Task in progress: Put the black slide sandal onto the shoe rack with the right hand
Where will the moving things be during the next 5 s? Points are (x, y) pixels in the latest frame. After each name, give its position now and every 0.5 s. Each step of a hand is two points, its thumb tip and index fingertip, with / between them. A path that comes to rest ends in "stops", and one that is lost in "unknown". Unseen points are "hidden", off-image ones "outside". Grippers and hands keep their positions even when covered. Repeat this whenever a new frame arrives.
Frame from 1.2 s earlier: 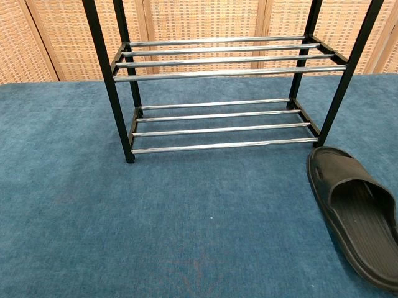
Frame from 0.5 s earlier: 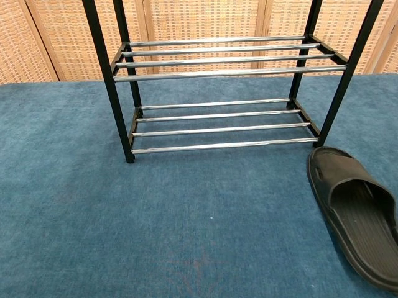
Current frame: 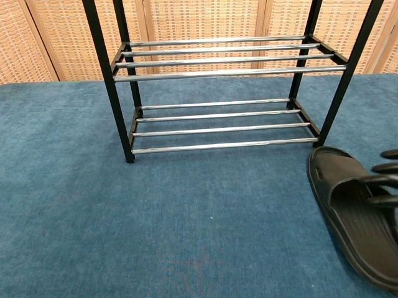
black slide sandal: (359, 217) (359, 217) (360, 218) (364, 222) (371, 200) (374, 129) (327, 66) (297, 42) (278, 40) (272, 41) (272, 43)
right robot hand: (397, 227)/(366, 201) (397, 246)/(326, 229) (397, 250)/(324, 241) (397, 259)/(334, 258) (397, 255)/(349, 251) (397, 217)/(369, 210) (377, 114)/(295, 107) (333, 81)/(268, 77) (310, 69)/(244, 64) (323, 68)/(245, 55) (347, 70)/(260, 46)

